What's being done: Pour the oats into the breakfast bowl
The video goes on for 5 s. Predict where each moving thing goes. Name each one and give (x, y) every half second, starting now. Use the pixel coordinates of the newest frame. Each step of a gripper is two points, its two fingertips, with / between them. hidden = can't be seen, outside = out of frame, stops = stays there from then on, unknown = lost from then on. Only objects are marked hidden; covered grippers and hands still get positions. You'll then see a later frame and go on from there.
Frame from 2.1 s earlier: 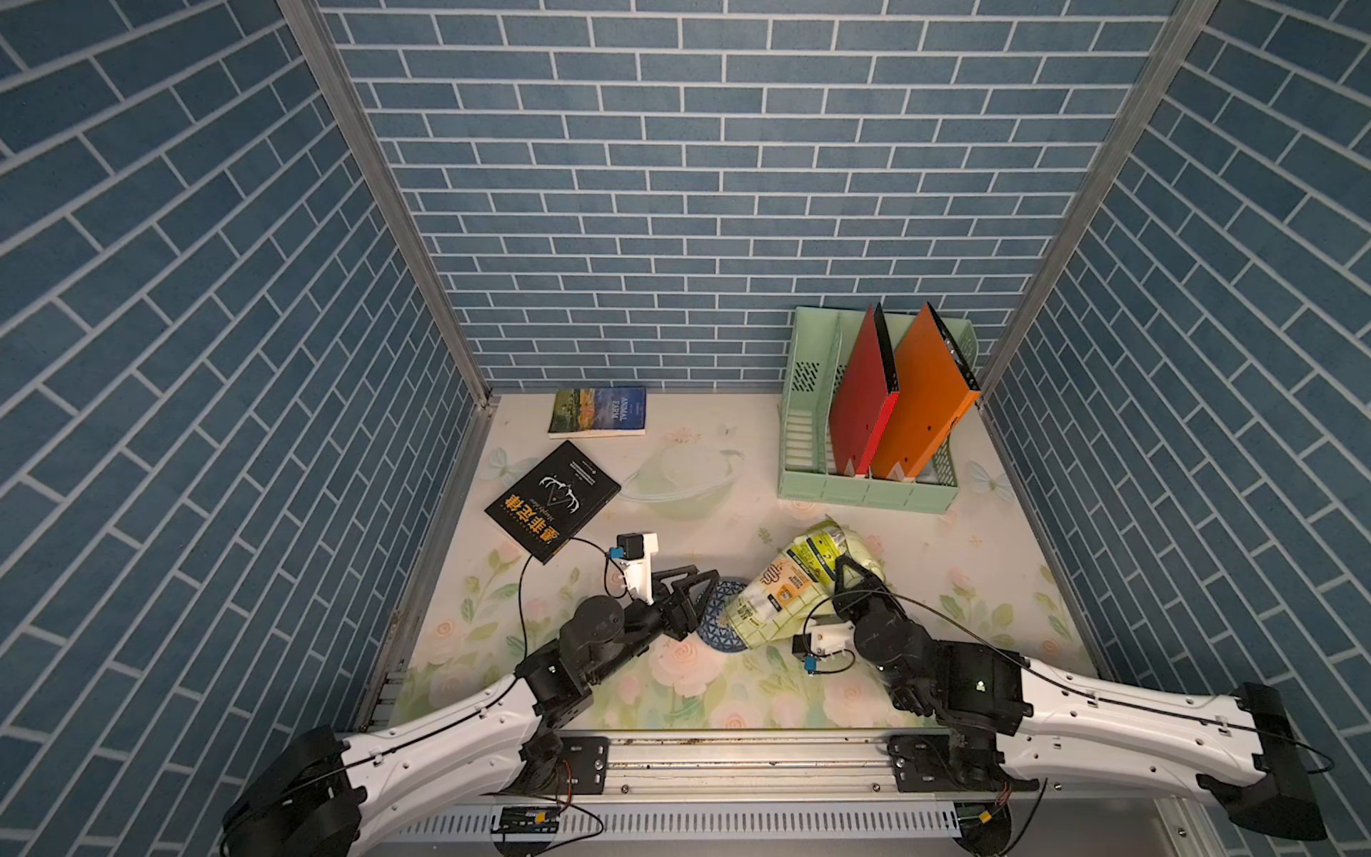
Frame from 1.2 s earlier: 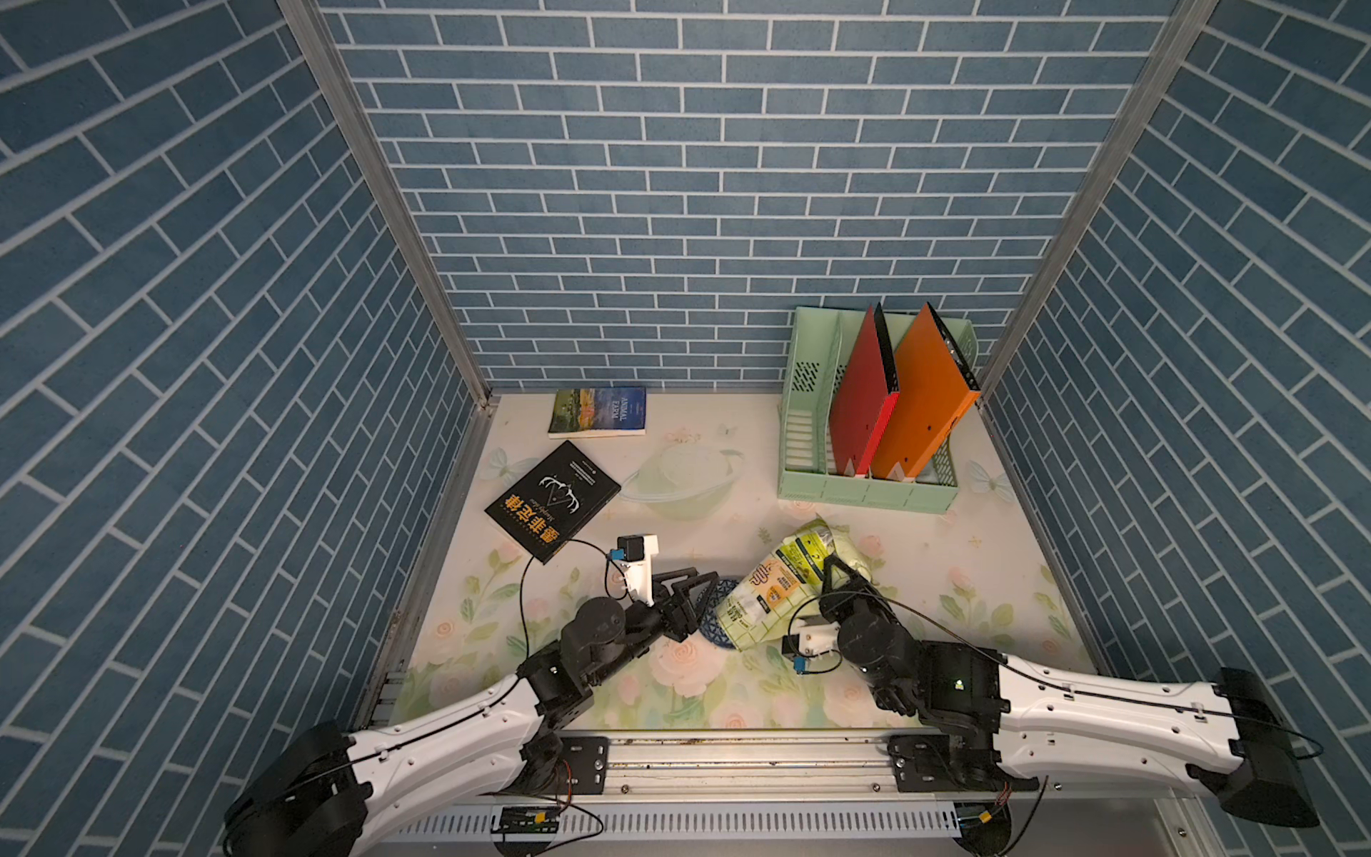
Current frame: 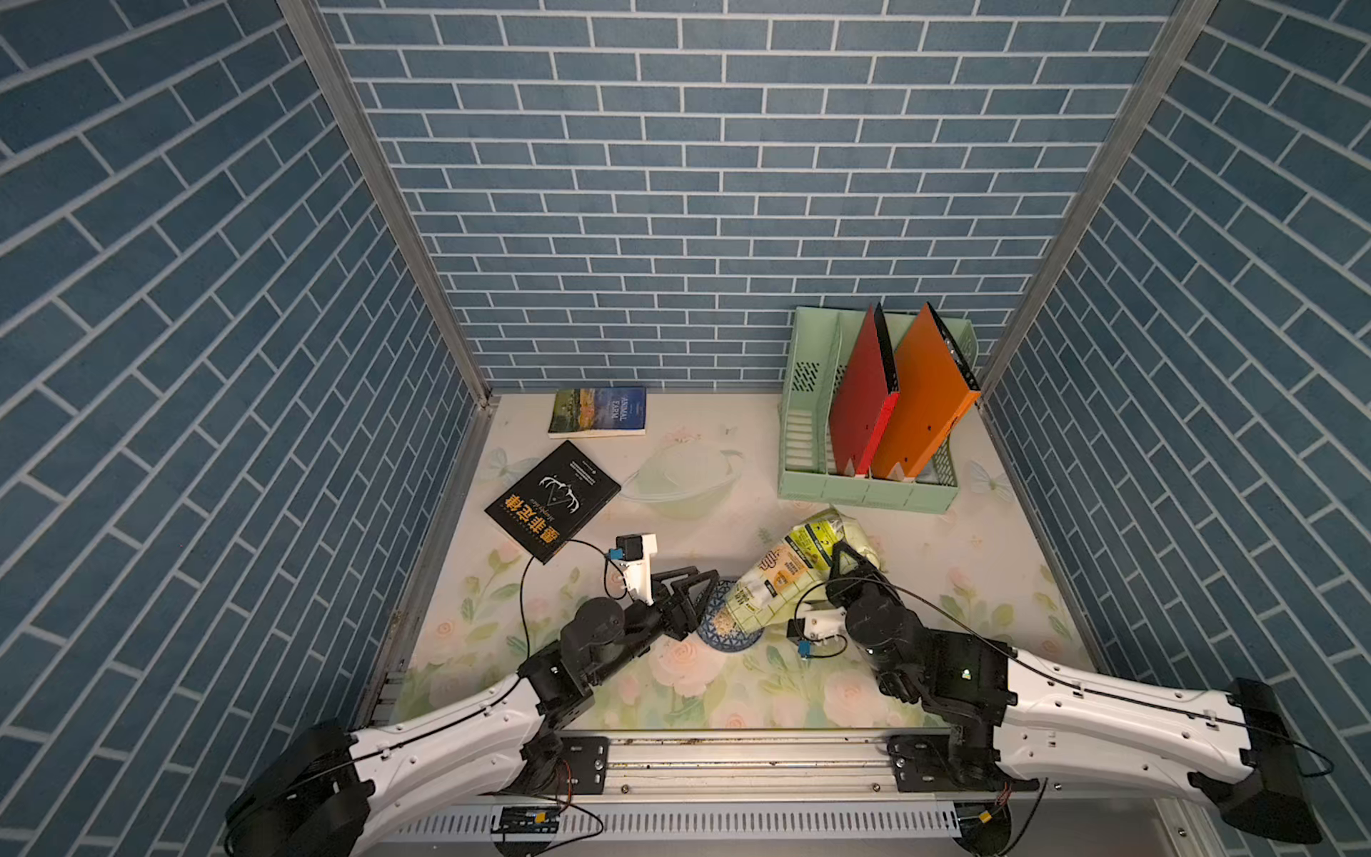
left gripper: (718, 572)/(696, 568) (718, 572)/(696, 568) (718, 570)/(698, 568) (718, 570)/(698, 568) (716, 573)/(696, 571) (711, 595)/(691, 589) (719, 621)/(705, 608) (723, 606)/(707, 589) (725, 610)/(712, 590) (727, 618)/(717, 593) (730, 624)/(721, 597)

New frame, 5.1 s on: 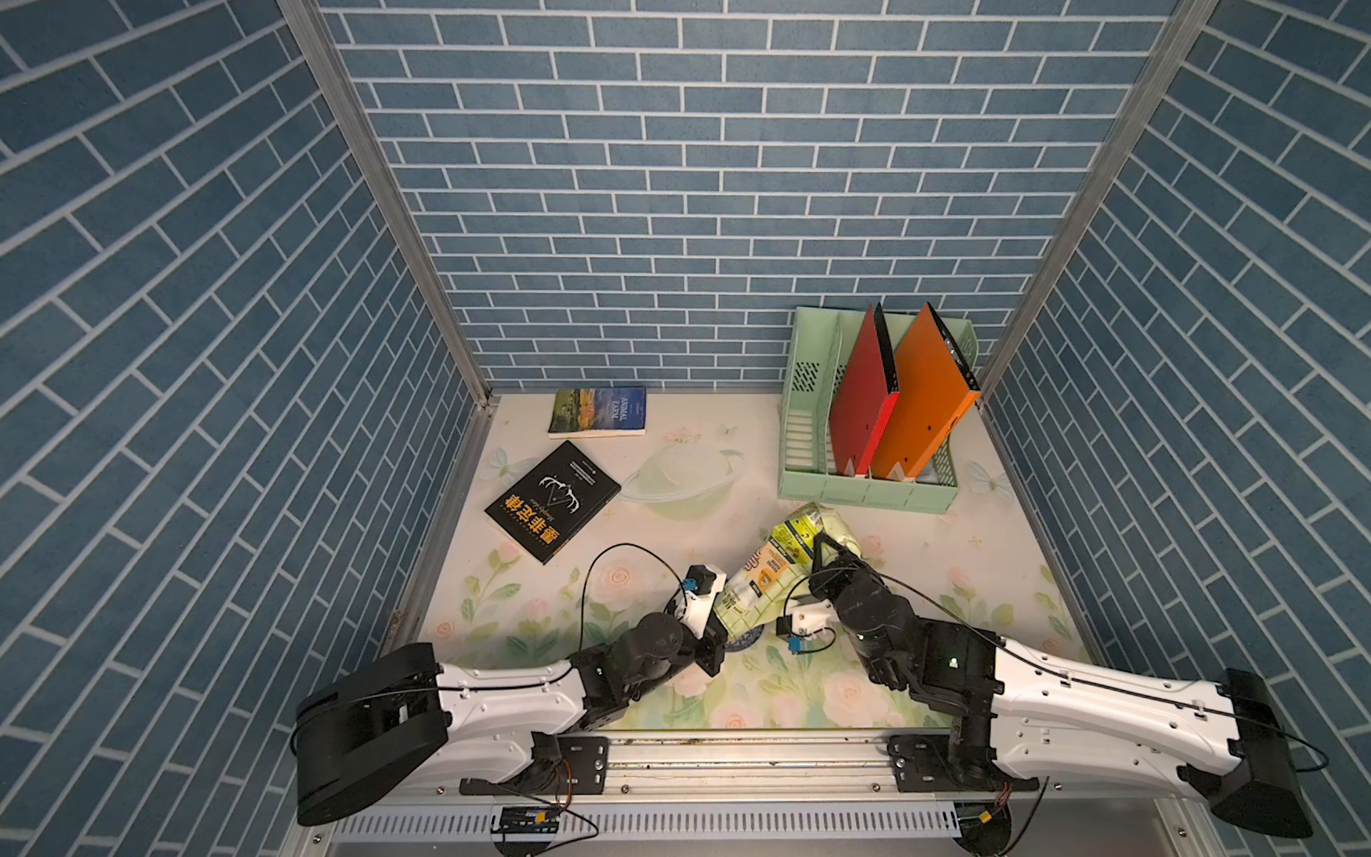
left gripper: (730, 626)/(722, 598) (730, 624)/(720, 598) (730, 623)/(719, 598) (730, 620)/(718, 596) (727, 611)/(718, 591) (732, 602)/(723, 590) (728, 604)/(721, 593) (724, 604)/(718, 593) (721, 601)/(715, 592) stops

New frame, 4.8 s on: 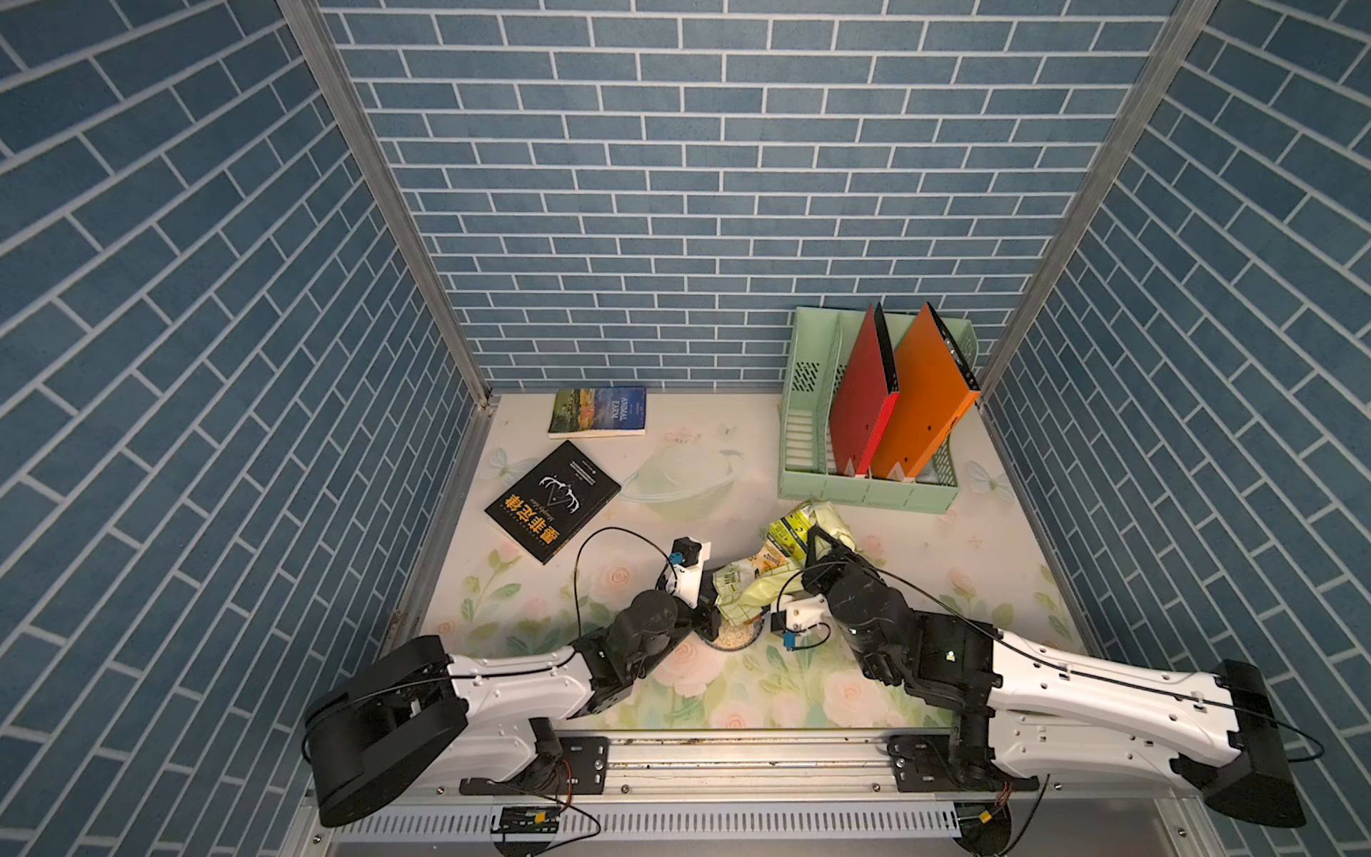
green and yellow oats bag: (784, 563) (788, 563) (791, 563) (799, 563) (808, 566) (813, 569) (816, 572) (824, 569) (827, 563) (825, 546) (818, 523)
left gripper: (720, 591)/(713, 583) (723, 590)/(717, 581) (726, 589)/(720, 581) (733, 585)/(726, 576) (741, 581)/(735, 572) (749, 575)/(743, 567) (756, 570)/(750, 561) (767, 557)/(761, 548) (771, 543)/(765, 534) (771, 518)/(765, 509) (773, 483)/(767, 474)
right gripper: (814, 527)/(823, 551) (818, 529)/(826, 552) (820, 529)/(829, 553) (829, 536)/(838, 559) (842, 540)/(848, 563) (853, 549)/(855, 571) (861, 557)/(859, 578) (877, 559)/(867, 579) (883, 559)/(869, 577) (882, 551)/(866, 567) (878, 537)/(861, 552)

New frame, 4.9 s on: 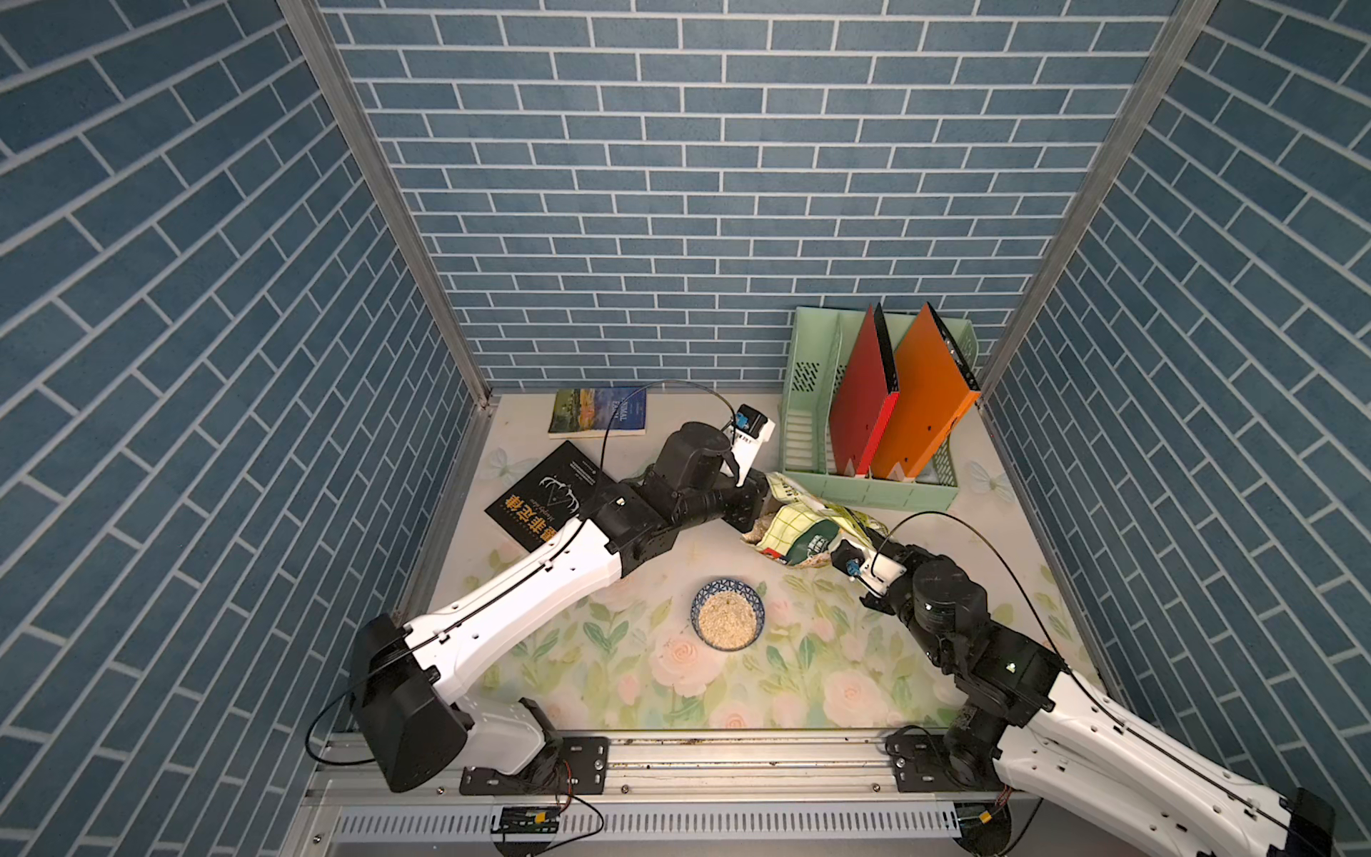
green and yellow oats bag: (820, 529) (810, 499) (799, 516) (801, 518) (794, 508) (775, 497) (776, 498) (775, 501) (786, 510) (792, 515) (798, 520)
left gripper: (771, 491)/(765, 482) (782, 452)/(775, 443) (801, 482)/(795, 476) (808, 482)/(801, 478) (792, 468)/(783, 465) (781, 465)/(773, 463) (792, 468)/(783, 466) (795, 469)/(786, 467) (818, 446)/(805, 448) (799, 474)/(789, 466) (779, 503)/(773, 485)
right gripper: (880, 542)/(863, 557) (870, 516)/(853, 531) (850, 533)/(840, 555) (850, 536)/(835, 557) (852, 553)/(830, 561) (851, 562)/(824, 568) (818, 514)/(788, 517) (808, 497)/(784, 497) (823, 521)/(801, 521) (823, 515)/(802, 510) (823, 509)/(803, 500)

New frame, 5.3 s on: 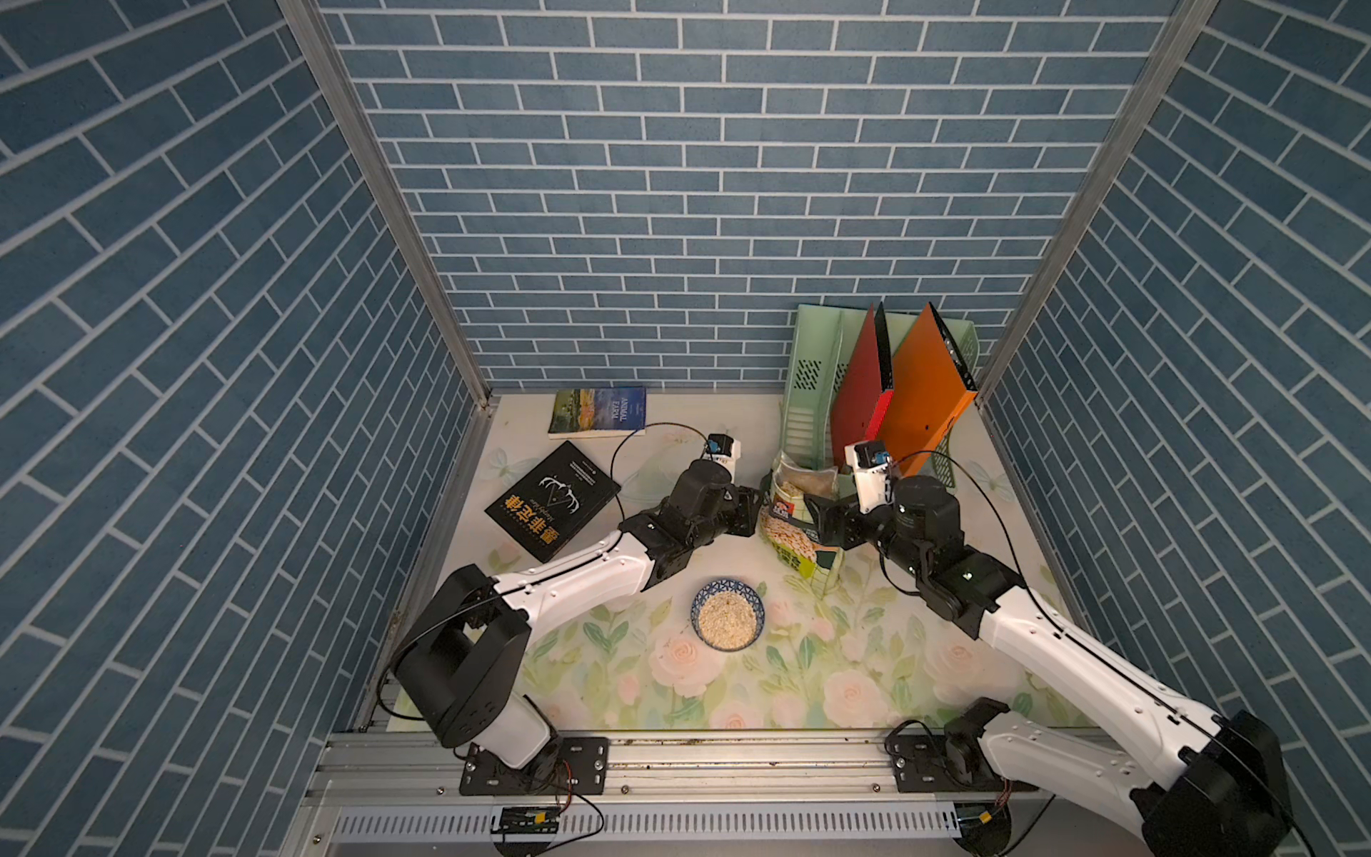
green and yellow oats bag: (801, 523) (805, 523) (808, 525) (808, 525) (808, 526) (811, 529) (816, 531) (814, 529) (822, 543) stops
right gripper: (823, 506)/(803, 495) (817, 508)/(798, 492) (822, 521)/(803, 502) (827, 527)/(809, 505) (816, 526)/(797, 515) (817, 528)/(800, 519) (824, 531)/(809, 523) (833, 515)/(820, 505) (833, 530)/(820, 519) (829, 522)/(816, 512) (824, 513)/(811, 502)

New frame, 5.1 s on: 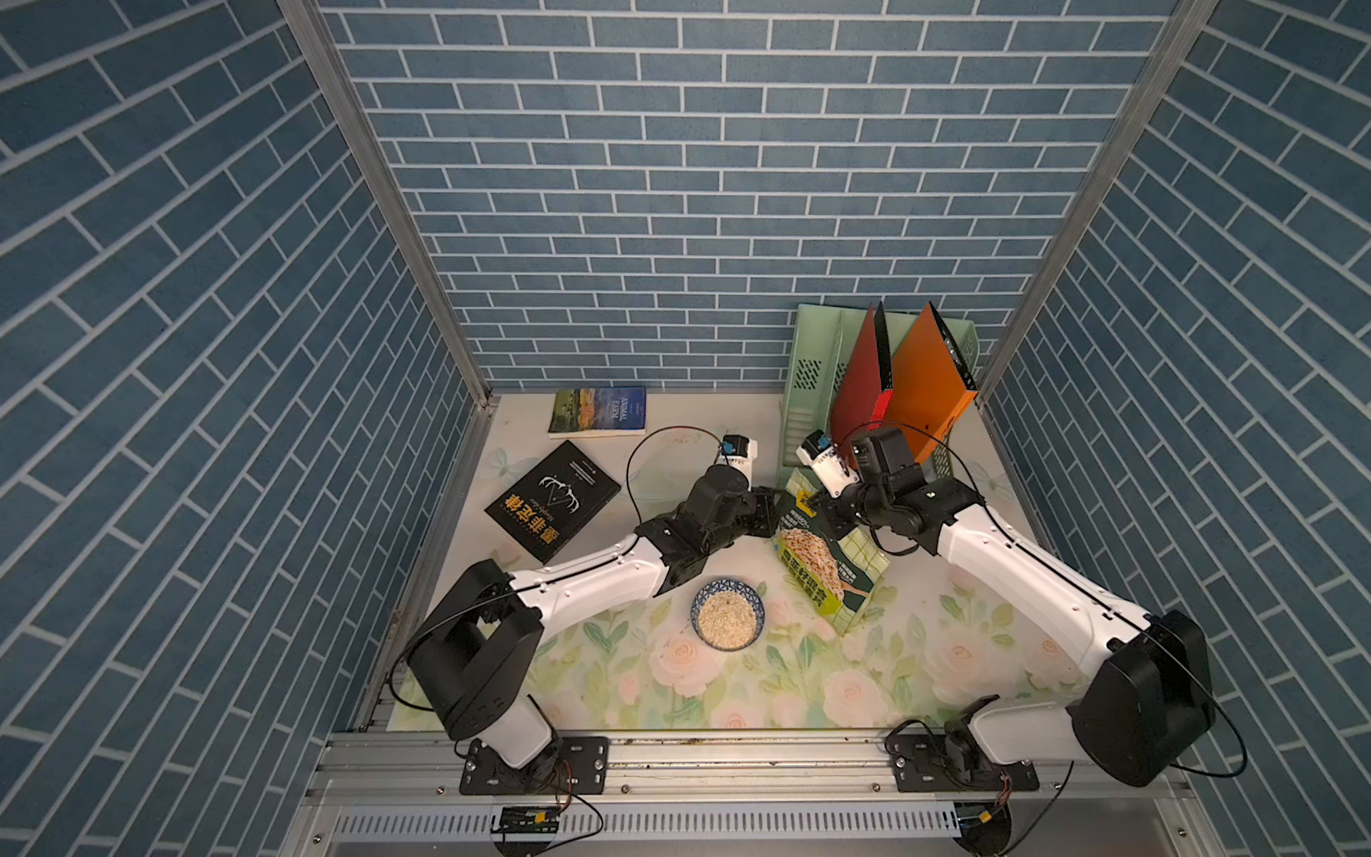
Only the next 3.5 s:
left gripper: (784, 510)/(782, 493) (756, 508)/(761, 482) (709, 496)/(709, 465) (650, 486)/(635, 454) (605, 495)/(579, 463) (590, 506)/(547, 478) (582, 515)/(523, 497) (572, 521)/(506, 523)
right gripper: (823, 510)/(810, 499) (818, 502)/(803, 487) (849, 497)/(836, 469) (912, 507)/(902, 470) (937, 533)/(923, 505) (953, 524)/(915, 508) (964, 510)/(902, 503) (964, 510)/(902, 503)

